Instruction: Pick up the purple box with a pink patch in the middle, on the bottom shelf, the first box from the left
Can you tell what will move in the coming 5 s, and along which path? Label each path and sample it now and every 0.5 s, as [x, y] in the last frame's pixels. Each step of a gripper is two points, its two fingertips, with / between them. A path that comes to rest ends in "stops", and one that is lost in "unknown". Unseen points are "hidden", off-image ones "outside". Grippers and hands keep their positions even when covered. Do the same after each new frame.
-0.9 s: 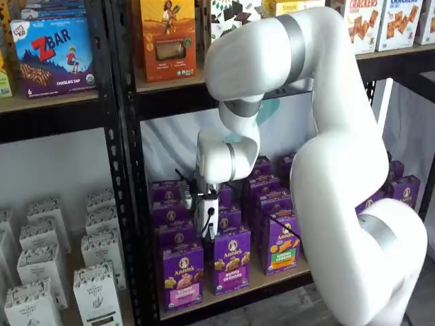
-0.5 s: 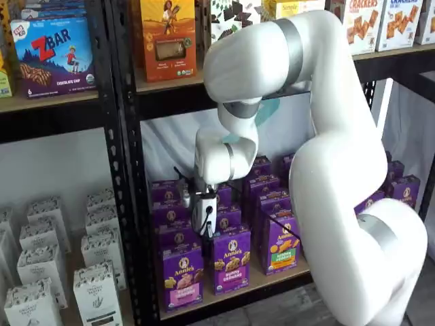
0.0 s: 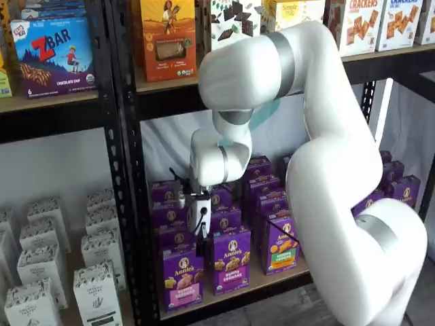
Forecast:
robot gripper: [200, 257]/[196, 244] [198, 259]/[194, 247] [195, 266]/[191, 253] [193, 273]/[188, 259] [192, 274]/[187, 261] [191, 275]/[187, 262] [191, 275]/[188, 264] [191, 274]/[188, 266] [191, 273]/[189, 265] [192, 271]/[190, 264] [193, 270]/[190, 263]

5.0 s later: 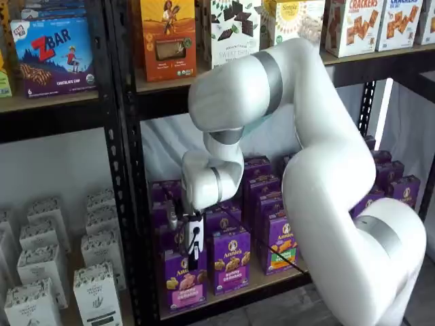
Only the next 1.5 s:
purple box with pink patch: [186, 280] [191, 282] [198, 285] [211, 279]
robot gripper: [193, 270]/[190, 263] [198, 270]/[196, 264] [206, 272]/[203, 266] [220, 265]/[217, 258]

